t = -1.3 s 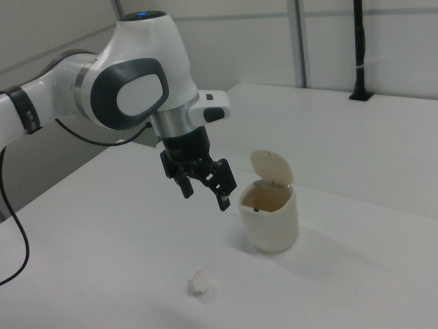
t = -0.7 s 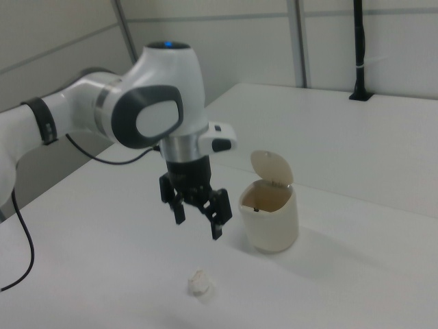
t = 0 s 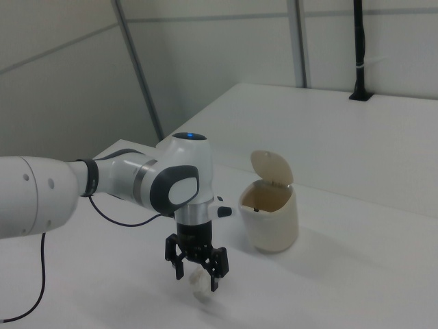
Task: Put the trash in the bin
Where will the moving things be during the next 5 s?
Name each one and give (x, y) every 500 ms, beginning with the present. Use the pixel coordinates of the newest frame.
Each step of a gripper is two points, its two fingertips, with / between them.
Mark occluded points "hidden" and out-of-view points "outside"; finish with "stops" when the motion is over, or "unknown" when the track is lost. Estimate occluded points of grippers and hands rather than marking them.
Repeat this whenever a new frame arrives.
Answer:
crumpled white paper ball: (199, 283) (201, 276) (202, 268) (204, 260) (229, 208) hidden hidden hidden hidden hidden hidden
gripper: (214, 288)/(182, 278) (207, 286)/(175, 280) (210, 292)/(188, 292) (213, 273)/(202, 273) (242, 210)/(230, 210) (259, 194)/(242, 193) (260, 199)/(232, 196) (229, 200)/(200, 192) (212, 205)/(183, 193) (213, 204)/(181, 192) (216, 200)/(184, 189)

